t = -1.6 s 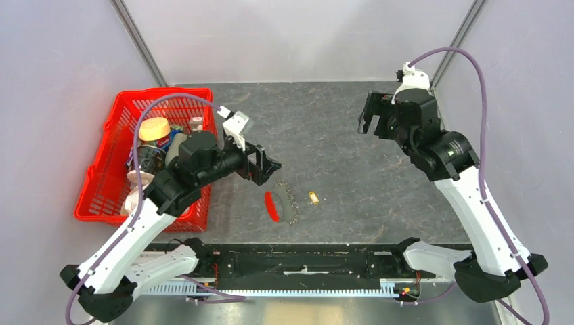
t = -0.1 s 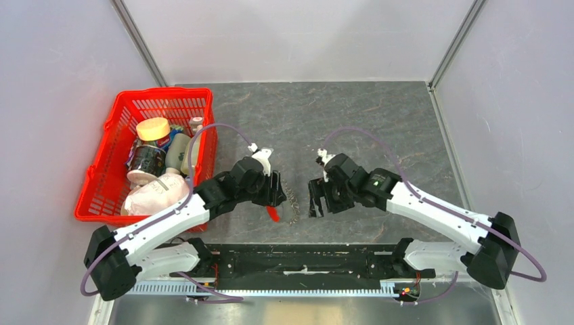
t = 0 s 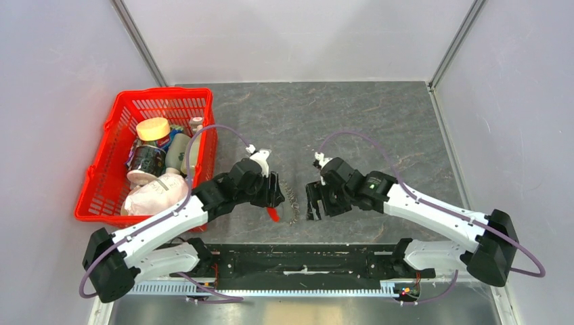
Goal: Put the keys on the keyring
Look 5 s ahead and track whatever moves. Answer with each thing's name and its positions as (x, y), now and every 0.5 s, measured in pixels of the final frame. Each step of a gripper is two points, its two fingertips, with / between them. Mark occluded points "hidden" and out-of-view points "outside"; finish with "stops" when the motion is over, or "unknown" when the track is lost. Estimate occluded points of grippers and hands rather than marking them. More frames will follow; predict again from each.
metal keyring holder with red handle: (282, 203) (282, 203) (282, 203) (282, 203) (282, 203) (282, 203) (282, 203) (282, 203) (282, 204) (286, 212) (293, 225)
robot's left gripper: (271, 195)/(283, 198) (262, 195)/(273, 197) (256, 196)/(267, 198) (255, 197)/(266, 199) (255, 197)/(266, 199) (255, 197)/(266, 199) (255, 198)/(266, 199) (255, 197)/(266, 199) (257, 199)/(268, 201) (266, 197)/(275, 201) (273, 200)/(278, 208)
robot's right gripper: (308, 218)/(327, 212) (294, 227)/(309, 224) (285, 233)/(293, 232) (285, 225)/(291, 225) (288, 225)/(294, 225) (287, 225)/(293, 225) (290, 223)/(293, 223) (291, 223)/(291, 223) (293, 219)/(293, 219) (294, 215)/(294, 215) (297, 224)/(297, 224)

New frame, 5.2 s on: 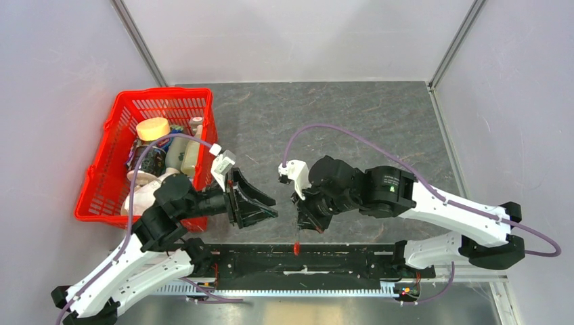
metal keyring holder with red handle: (297, 232) (293, 233) (289, 234) (284, 236) (286, 233) (287, 235) (286, 237) (284, 239) (281, 239) (283, 237) (286, 233)
robot's left gripper: (276, 201)/(278, 211) (281, 206)/(279, 217) (282, 211)/(281, 219) (282, 214)/(281, 220) (282, 215)/(281, 219) (282, 218)/(281, 219) (283, 218)/(282, 220) (283, 220)/(283, 220) (279, 221)/(279, 221) (278, 222)/(278, 222) (285, 216)/(285, 216)
robot's right gripper: (297, 227)/(297, 227) (290, 225)/(290, 225) (286, 222)/(286, 222) (283, 222)/(283, 222) (283, 222)/(283, 222) (283, 225)/(283, 225) (285, 225)/(285, 225) (285, 224)/(285, 224) (287, 223)/(290, 214) (292, 197)/(303, 183) (292, 160)/(312, 156)

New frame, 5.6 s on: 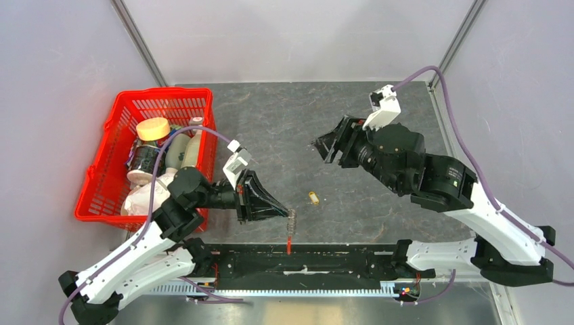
metal keyring holder with red handle: (291, 230) (283, 233) (283, 237) (281, 236) (284, 237) (284, 238) (280, 236) (279, 236) (282, 237) (283, 238) (277, 239)
robot's left gripper: (288, 212)/(288, 212) (277, 218)/(277, 218) (277, 220)/(277, 220) (278, 220)/(278, 220) (279, 218)/(279, 218) (278, 219)/(278, 219) stops
robot's right gripper: (313, 139)/(332, 140) (318, 166)/(338, 165) (311, 190)/(327, 187) (309, 197)/(321, 195) (315, 202)/(323, 199) (314, 205)/(323, 202) (312, 205)/(318, 203) (314, 205)/(318, 204) (318, 203)/(318, 203) (319, 194)/(319, 194) (320, 196)/(320, 196)

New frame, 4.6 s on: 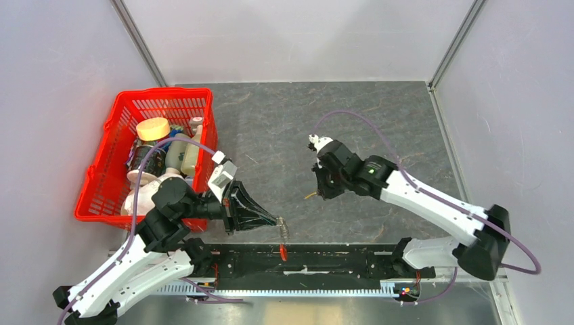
metal keyring holder with red handle: (283, 238) (278, 241) (280, 246) (283, 247) (285, 247) (285, 246) (286, 243) (289, 229) (291, 216) stops
key with yellow tag: (311, 195) (314, 204) (310, 212) (303, 218) (298, 225) (295, 227) (301, 227) (303, 221) (291, 212) (295, 207) (299, 206)
robot's left gripper: (277, 220)/(277, 220) (275, 223)/(275, 223) (277, 229)/(277, 229) (281, 229)/(281, 229) (284, 231)/(284, 231) (285, 230)/(285, 230) (284, 230)/(284, 230) (287, 208)/(287, 208) (286, 197)/(286, 197) stops
robot's right gripper: (319, 193)/(319, 193) (319, 201)/(319, 201) (316, 208)/(316, 208) (306, 213)/(306, 213) (302, 218)/(302, 218) (295, 220)/(295, 220) (304, 218)/(304, 218) (304, 218)/(304, 218) (293, 204)/(293, 204) (297, 203)/(297, 203) (304, 199)/(304, 199)

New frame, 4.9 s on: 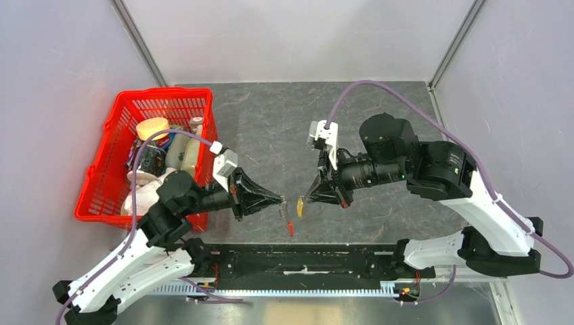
key with yellow tag: (300, 207) (295, 203) (291, 204) (289, 204) (290, 206) (289, 209) (289, 211) (289, 211) (289, 210) (282, 240) (275, 266)
robot's right gripper: (305, 199)/(305, 199) (299, 198)/(299, 198) (295, 198)/(295, 198) (292, 197)/(292, 197) (293, 198)/(293, 198) (292, 200)/(292, 200) (291, 204)/(291, 204) (292, 204)/(292, 204) (289, 201)/(289, 201) (295, 196)/(295, 196) (307, 204)/(311, 199)

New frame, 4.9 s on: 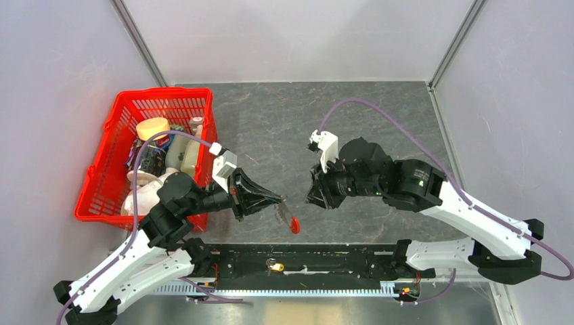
metal keyring holder with red handle: (287, 215) (269, 195) (238, 180) (231, 182) (223, 184) (222, 184) (224, 187) (222, 185) (222, 186) (233, 187) (254, 203)
key with yellow tag: (275, 266) (275, 266) (275, 266) (275, 266) (275, 266) hidden hidden hidden hidden (283, 246) (290, 251)
robot's left gripper: (282, 198)/(282, 198) (261, 176)/(261, 176) (230, 165)/(230, 165) (220, 168)/(220, 168) (211, 170)/(211, 170) (212, 171)/(212, 171) (212, 171)/(212, 171) (212, 172)/(212, 172) (212, 172)/(212, 172) (220, 173)/(220, 173) (242, 186)/(242, 186)
robot's right gripper: (305, 199)/(307, 196) (303, 237)/(312, 229) (279, 252)/(289, 244) (259, 267)/(270, 257) (259, 261)/(268, 255) (263, 266)/(270, 262) (264, 263)/(270, 261) (269, 261)/(271, 260) (270, 259)/(270, 259) (278, 247)/(278, 247) (293, 244)/(293, 244)

